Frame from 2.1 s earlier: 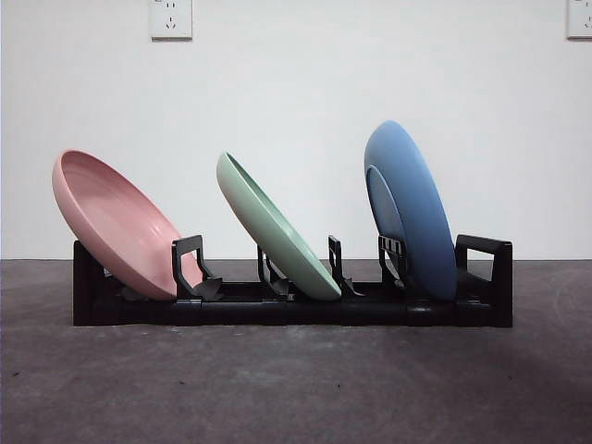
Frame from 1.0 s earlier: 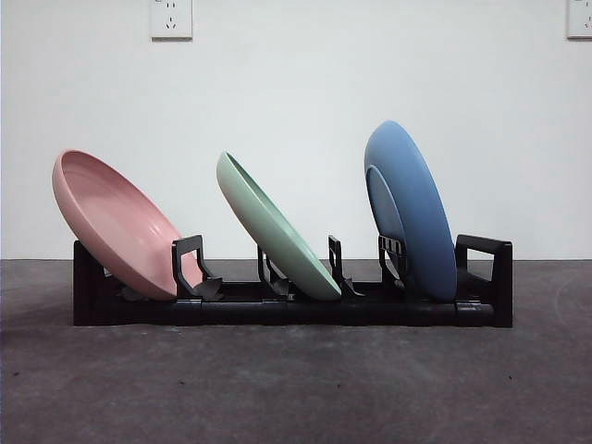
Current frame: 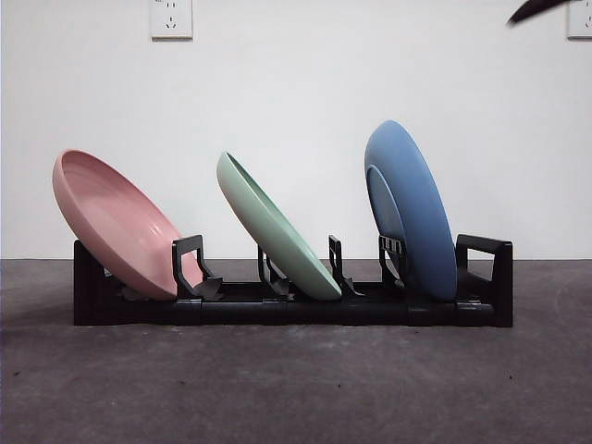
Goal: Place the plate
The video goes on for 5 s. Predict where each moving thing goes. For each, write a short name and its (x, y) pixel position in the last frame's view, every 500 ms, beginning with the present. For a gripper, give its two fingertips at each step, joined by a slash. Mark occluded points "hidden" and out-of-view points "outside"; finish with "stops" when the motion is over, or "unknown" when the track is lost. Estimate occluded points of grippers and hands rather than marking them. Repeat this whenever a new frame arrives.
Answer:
blue plate: (412, 210) (412, 210) (409, 208) (435, 115) (496, 35) (470, 141) (366, 279) (321, 343) (311, 364) stops
right gripper: (490, 0)/(508, 24) (381, 109)/(412, 136) (375, 132)/(389, 137) (376, 102)/(387, 102) outside (385, 151)/(398, 143) (318, 261)/(330, 247) (229, 305)/(246, 291) (294, 202)/(317, 198) (451, 87)/(475, 92) outside

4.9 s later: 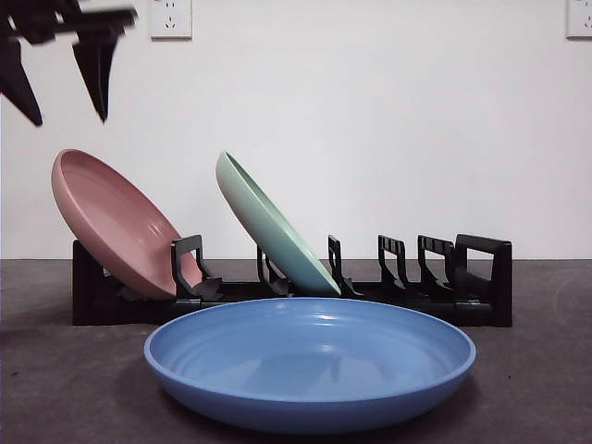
pink plate: (126, 225) (126, 224) (115, 206) (88, 99) (74, 50) (52, 116) (108, 205) (155, 277) (215, 314) (265, 333) (308, 346)
left gripper: (39, 126)/(104, 122) (40, 160)/(96, 162) (56, 146)/(66, 149) (17, 45)/(27, 48) outside outside outside (11, 263)/(22, 259) (67, 285)/(79, 283) (94, 307)/(125, 298) (92, 314)/(159, 293)

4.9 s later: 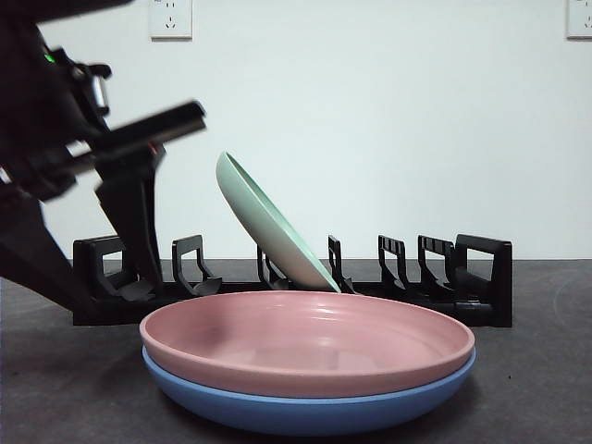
green plate: (277, 228) (277, 228) (277, 228) (277, 228) (280, 228) (256, 78) (239, 47) (312, 108) (330, 261) (311, 303) (310, 331)
right gripper: outside outside (314, 71)/(348, 97) (215, 149)/(250, 166) (219, 172)/(234, 176) outside outside (342, 102)/(356, 88) (423, 299)/(413, 274) (389, 343)/(378, 315) (379, 320)/(357, 275)

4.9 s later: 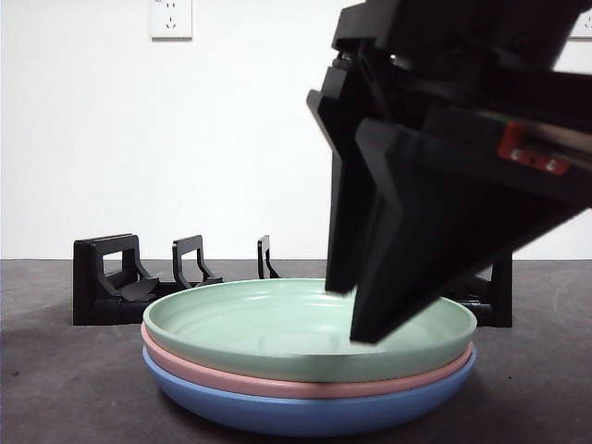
right gripper: (364, 341)/(338, 292) (489, 170)/(499, 150) outside outside outside (583, 48)/(590, 49) (582, 46)/(590, 47) (582, 44)/(590, 46) outside outside outside

